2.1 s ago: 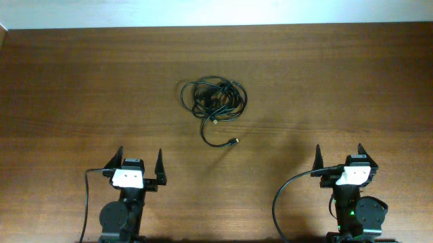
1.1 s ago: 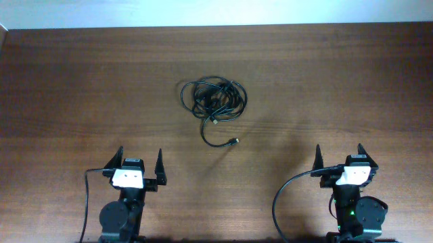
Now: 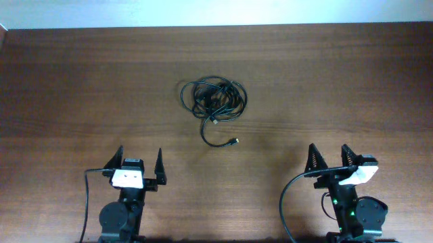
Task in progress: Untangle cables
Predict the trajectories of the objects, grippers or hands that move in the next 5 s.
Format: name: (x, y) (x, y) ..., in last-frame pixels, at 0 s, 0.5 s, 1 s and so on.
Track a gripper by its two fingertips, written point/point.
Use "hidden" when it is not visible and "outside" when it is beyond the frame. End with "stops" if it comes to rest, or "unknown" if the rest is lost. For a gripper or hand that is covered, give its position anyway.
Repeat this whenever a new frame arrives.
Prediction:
long black cable: (216, 104) (216, 104) (216, 104) (216, 104) (216, 104) (216, 104) (216, 104) (215, 105) (220, 88) (208, 101) (194, 117)
black cable with silver plugs: (215, 99) (215, 99) (215, 99) (215, 99) (215, 99) (215, 99) (215, 99) (210, 99) (214, 69) (200, 62) (178, 69)
short black cable: (211, 99) (211, 99) (211, 99) (211, 99) (211, 99) (211, 99) (211, 99) (206, 98) (208, 70) (196, 70) (176, 81)
robot's left gripper: (122, 147)/(158, 149) (124, 125)/(161, 130) (128, 91)/(166, 95) (165, 88)/(197, 96) (161, 80)/(192, 85) (160, 75)/(189, 75) (175, 78)/(203, 79) (181, 96)/(181, 96) (189, 51)/(189, 51) (157, 31)/(157, 31) (139, 31)/(139, 32)
robot's right gripper: (313, 145)/(342, 146) (308, 135)/(339, 136) (275, 108)/(310, 95) (286, 94)/(325, 85) (289, 99)/(327, 90) (285, 105)/(322, 96) (287, 105)/(323, 97) (296, 105)/(315, 100) (299, 102)/(311, 99) (277, 88)/(313, 79) (229, 102)/(258, 86)

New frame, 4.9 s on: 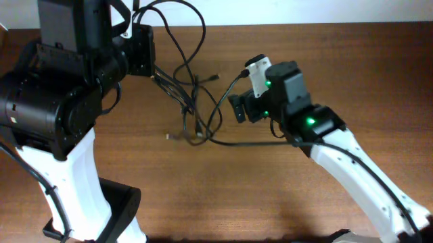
long black cable: (197, 115) (186, 123) (181, 108) (179, 91) (166, 93) (178, 83) (230, 72) (283, 62) (310, 79) (314, 113) (318, 146)
black cable with silver plugs: (181, 68) (169, 73) (168, 62) (167, 50) (157, 49) (161, 47) (147, 51) (134, 56) (118, 62) (105, 66) (92, 71)
short black cable: (179, 80) (167, 85) (165, 73) (164, 59) (155, 60) (156, 57) (139, 58) (122, 59) (106, 67) (101, 75) (97, 84)
robot's left gripper: (140, 32)/(140, 32) (137, 31)/(139, 32) (135, 13)/(135, 13) outside outside outside (134, 1)/(134, 1) (83, 9)/(83, 9) outside (22, 33)/(22, 33) (27, 36)/(27, 36)
robot's right gripper: (231, 98)/(261, 81) (204, 124)/(218, 90) (193, 125)/(208, 93) (185, 109)/(204, 79) (161, 123)/(177, 92) (159, 109)/(179, 80) (185, 93)/(185, 93) (333, 43)/(333, 43) outside (345, 89)/(345, 89) (337, 145)/(338, 145)

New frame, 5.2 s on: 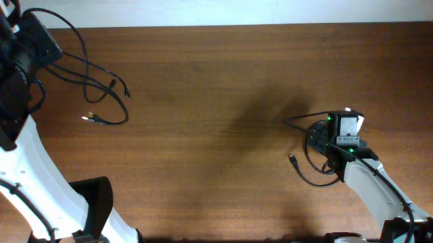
long black cable: (319, 162) (321, 161) (323, 159) (321, 146) (333, 120) (375, 93) (390, 81) (389, 78) (388, 77) stops
black cable with silver plugs: (86, 73) (87, 73) (88, 73) (88, 73) (88, 73) (88, 73) (89, 73) (92, 74) (96, 75) stops
short black cable: (95, 88) (95, 88) (96, 88) (96, 88) (96, 88) (96, 88) (98, 88) (100, 88) (103, 89) stops
robot's left gripper: (27, 36)/(27, 36) (29, 36)/(29, 36) (30, 36)/(30, 36) (30, 36)/(30, 36) (30, 36)/(30, 36) (30, 34)/(30, 34) (30, 34)/(30, 34) (30, 35)/(30, 35) (43, 35)/(43, 35) stops
robot's right gripper: (319, 133)/(350, 146) (317, 125)/(335, 149) (315, 108)/(327, 135) (312, 122)/(312, 122) (337, 61)/(338, 61) outside (421, 34)/(421, 34) (359, 65)/(383, 77) (380, 63)/(408, 84) (381, 109)/(381, 109) (371, 94)/(371, 94)

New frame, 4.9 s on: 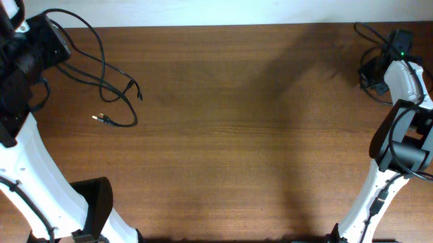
long black cable: (387, 76) (387, 76) (387, 76) (385, 79) (385, 76) (388, 73) (391, 60) stops
black cable with silver plugs: (98, 75) (98, 75) (98, 75) (98, 75) (98, 75) (98, 75) (109, 77) (142, 84) (222, 96) (249, 96) (241, 90)
short black cable: (106, 89) (106, 89) (106, 89) (106, 89) (106, 89) (106, 89) (115, 91) (145, 96) (224, 103) (248, 100) (229, 82)
robot's left gripper: (43, 35)/(43, 35) (44, 35)/(44, 35) (44, 35)/(44, 35) (44, 35)/(44, 35) (44, 35)/(44, 35) (44, 35)/(44, 35) (44, 35)/(44, 35) (82, 39)/(82, 39) (224, 46)/(224, 46) (241, 55)/(241, 55) (210, 18)/(210, 18)
robot's right gripper: (371, 80)/(371, 80) (383, 102)/(383, 102) (382, 107)/(382, 107) (377, 103)/(377, 103) (376, 115)/(376, 115) (387, 115)/(387, 115) (390, 73)/(390, 73) (370, 21)/(371, 21) (321, 30)/(321, 30) (325, 30)/(325, 30) (318, 34)/(318, 34)

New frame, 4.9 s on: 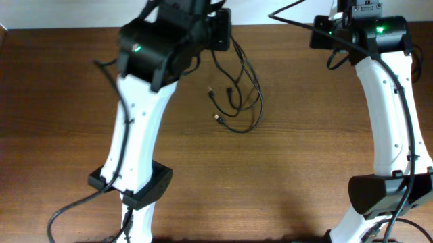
black cable with silver plugs: (242, 89) (231, 93) (225, 95) (213, 101) (232, 94) (287, 50) (364, 37) (389, 47) (391, 47) (413, 90) (410, 107)
short black cable: (231, 81) (213, 86) (206, 91) (193, 96) (186, 92) (192, 53) (189, 58) (179, 51) (129, 52) (128, 77) (176, 77)
robot's left gripper: (216, 20)/(216, 20) (191, 15)/(191, 15) (178, 16)/(178, 16) (163, 10)/(163, 10) (163, 11)/(163, 11) (163, 11)/(163, 11) (162, 18)/(162, 18) (119, 18)/(119, 18) (69, 13)/(69, 13) (84, 20)/(84, 20) (136, 20)/(136, 20)
robot's right gripper: (321, 33)/(321, 33) (261, 60)/(271, 58) (232, 80)/(248, 63) (216, 93)/(229, 76) (201, 97)/(201, 97) (315, 7)/(315, 7) outside outside outside outside outside

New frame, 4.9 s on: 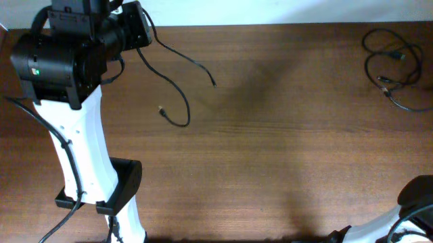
black cable with silver plugs: (410, 105) (409, 116) (410, 131) (409, 130) (409, 114) (413, 117) (415, 114) stops
short black cable: (176, 76) (177, 82) (177, 85) (181, 86) (184, 88) (184, 88) (186, 94) (228, 99) (277, 109) (300, 125) hidden
robot's left gripper: (136, 20)/(136, 20) (141, 25)/(141, 25) (147, 26)/(147, 26) (147, 26)/(147, 26) (160, 28)/(160, 28) (160, 28)/(160, 28) (166, 35)/(166, 35) (173, 30)/(173, 30) (285, 58)/(285, 58) (304, 79)/(329, 90) (227, 27)/(264, 33)
robot's right gripper: outside outside outside outside outside outside outside (393, 23)/(430, 34) (409, 3)/outside outside (430, 10)/outside

